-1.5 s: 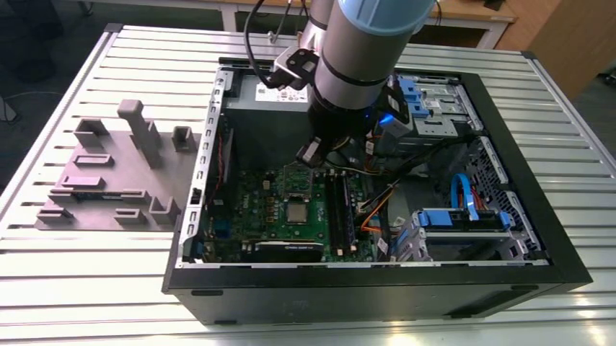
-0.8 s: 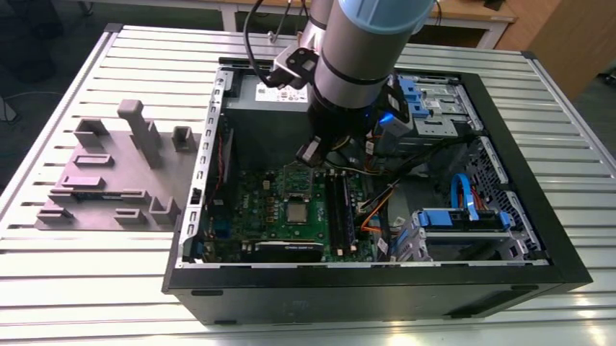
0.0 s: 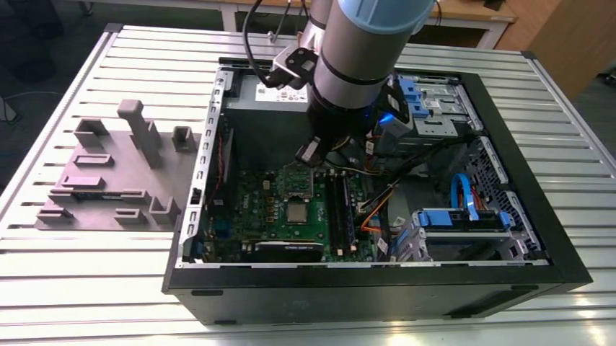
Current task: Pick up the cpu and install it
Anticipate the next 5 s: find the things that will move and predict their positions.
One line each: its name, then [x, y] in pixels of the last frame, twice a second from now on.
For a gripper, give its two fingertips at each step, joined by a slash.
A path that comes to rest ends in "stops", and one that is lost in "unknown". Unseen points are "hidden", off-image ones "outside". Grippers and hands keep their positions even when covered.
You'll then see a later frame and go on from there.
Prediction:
metal CPU socket cover: [295, 180] [295, 180] [295, 180] [295, 181] [295, 183] [295, 185] [296, 189] [296, 195] [296, 200] [296, 206] [296, 211]
gripper: [318, 161]/[318, 161] [318, 163]/[318, 163] [318, 165]/[318, 165] [318, 167]/[318, 167] [318, 169]/[318, 169] [318, 172]/[318, 172] [319, 174]/[318, 175] [319, 177]/[319, 177] stops

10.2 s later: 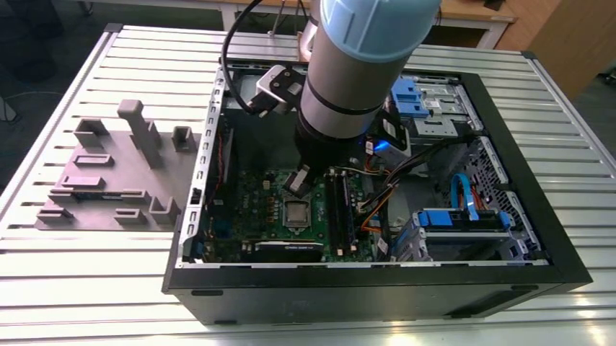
gripper: [310, 185]/[309, 185] [310, 185]/[310, 185] [310, 185]/[310, 185] [312, 185]/[312, 185] [315, 182]/[315, 183] [316, 179]/[315, 179] stops

